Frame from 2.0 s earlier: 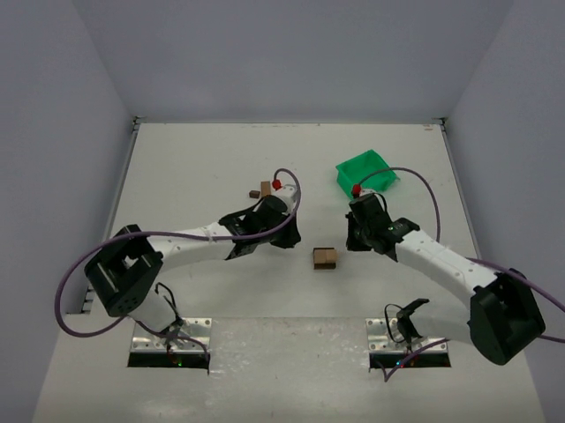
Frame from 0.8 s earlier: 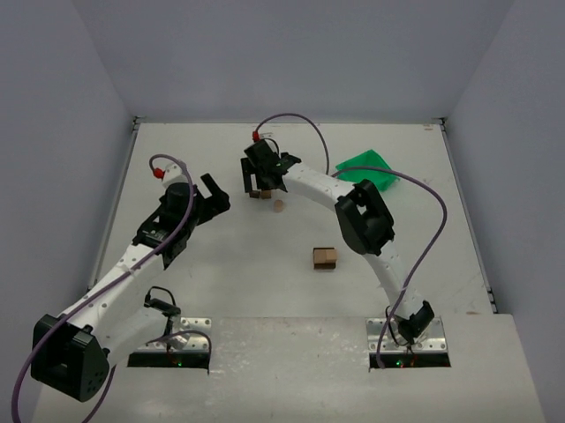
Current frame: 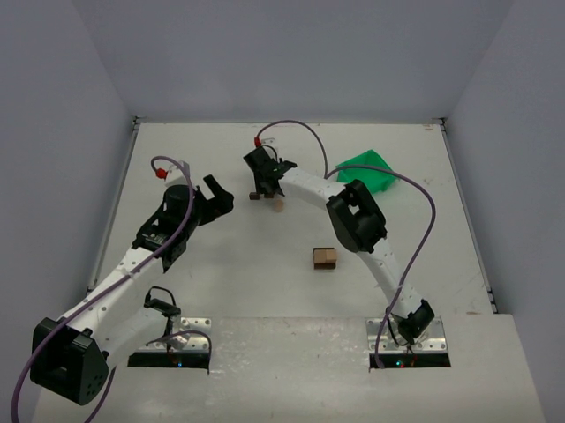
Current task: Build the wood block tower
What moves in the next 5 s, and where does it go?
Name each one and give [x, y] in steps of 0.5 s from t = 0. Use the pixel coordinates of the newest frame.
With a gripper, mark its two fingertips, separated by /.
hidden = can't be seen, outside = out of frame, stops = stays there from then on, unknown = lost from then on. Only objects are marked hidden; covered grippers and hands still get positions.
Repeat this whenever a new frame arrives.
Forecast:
rectangular brown wood block: [269, 189] hidden hidden [318, 240] [323, 251] stops
robot's right gripper: [264, 186]/[276, 185] [269, 190]/[276, 189] [269, 179]/[273, 173] [318, 243]/[317, 236] [323, 256]/[322, 249] [324, 257]/[323, 250] [324, 256]/[323, 249] [325, 259]/[324, 252] stops

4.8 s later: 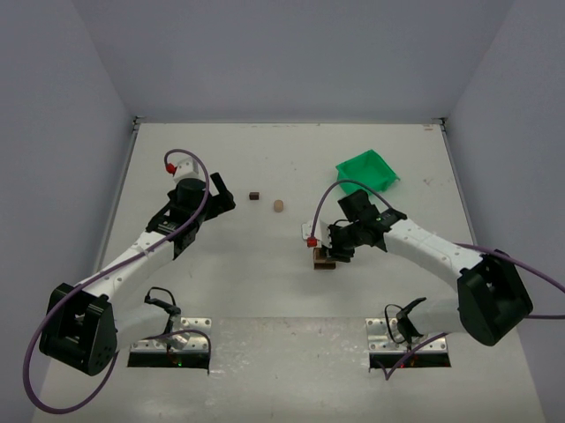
robot's right gripper: [325, 261]/[325, 250] [325, 263]/[325, 246] [325, 261]/[324, 244] [319, 263]/[317, 231] [272, 188]/[283, 160] [282, 190]/[309, 182] [274, 213]/[298, 204] [272, 208]/[287, 203] [274, 206]/[284, 202] [273, 205]/[279, 203] [306, 215]/[313, 213]

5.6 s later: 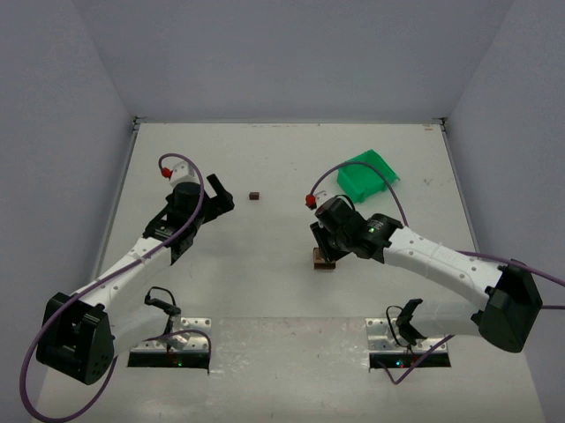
robot's left gripper: [202, 206]/[229, 196] [202, 206]/[229, 196] [202, 206]/[229, 196] [202, 206]/[230, 196] [203, 206]/[230, 196] [203, 206]/[230, 196] [203, 205]/[231, 196] [206, 205]/[233, 196] [239, 186]/[267, 184] [245, 196]/[266, 196] [250, 195]/[260, 195]
robot's right gripper: [321, 254]/[328, 251] [323, 253]/[330, 249] [323, 253]/[330, 250] [323, 251]/[330, 248] [323, 252]/[330, 249] [322, 251]/[329, 248] [320, 254]/[333, 248] [312, 255]/[339, 242] [314, 234]/[346, 225] [328, 236]/[359, 230] [333, 235]/[364, 231]

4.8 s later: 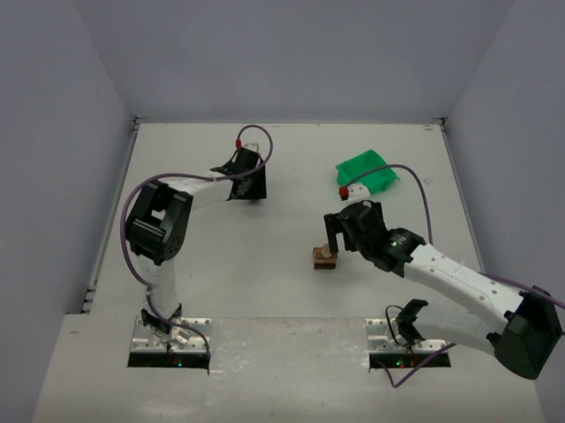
small dark triangular wood block: [254, 196] [254, 196] [258, 196] [277, 183] [277, 186] [275, 189] [273, 190] [271, 189] [269, 189] [268, 191] [274, 164]
robot's left gripper: [249, 194]/[262, 194] [253, 193]/[259, 193] [257, 193]/[263, 193] [272, 183]/[276, 183] [273, 187]/[274, 189] [269, 190]/[269, 192] [267, 191]/[267, 193] [265, 190]/[265, 192] [265, 190]/[265, 193] [263, 192]/[263, 195] [249, 182]/[253, 197]
robot's right gripper: [332, 236]/[363, 231] [333, 235]/[364, 231] [331, 236]/[362, 231] [304, 235]/[328, 223] [291, 218]/[305, 204] [280, 204]/[285, 189] [274, 202]/[275, 192] [274, 200]/[273, 194] [272, 198]/[271, 194] [268, 196]/[268, 194] [270, 186]/[272, 183]

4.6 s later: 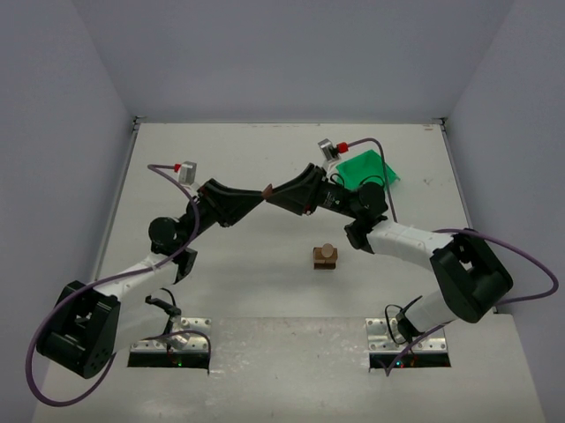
small dark triangular wood block: [267, 191] [277, 154] hidden hidden [302, 220] stops
robot's left gripper: [262, 193]/[262, 195] [238, 179]/[246, 193] [192, 189]/[215, 179] [181, 199]/[206, 185] [176, 199]/[201, 185] [175, 199]/[200, 184] [175, 199]/[199, 184] [182, 206]/[209, 190] stops
robot's right gripper: [268, 197]/[267, 195] [273, 163]/[277, 159] [293, 201]/[296, 196] [303, 218]/[305, 212] [300, 225]/[303, 215] [291, 231]/[298, 212] [285, 210]/[303, 189] [292, 227]/[309, 209] [295, 223]/[305, 213] stops

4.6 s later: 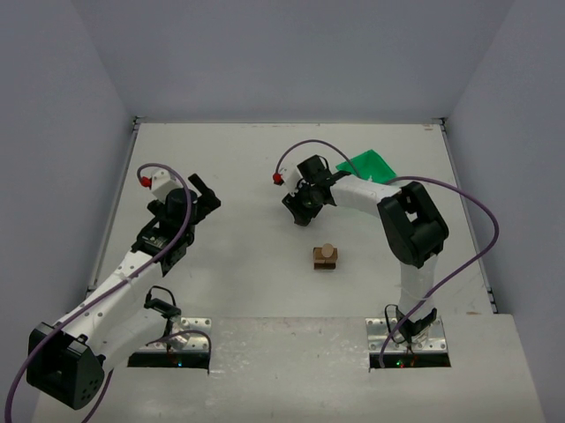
small dark triangular wood block: [301, 220] [301, 220] [301, 220] [301, 221] [296, 204] [296, 187] [321, 234] [327, 244] stops
robot's right gripper: [297, 222]/[304, 214] [297, 221]/[304, 215] [299, 225]/[304, 218] [297, 225]/[304, 217] [299, 218]/[303, 214] [296, 182]/[298, 174] [328, 241]/[327, 234] [328, 247]/[328, 240] stops

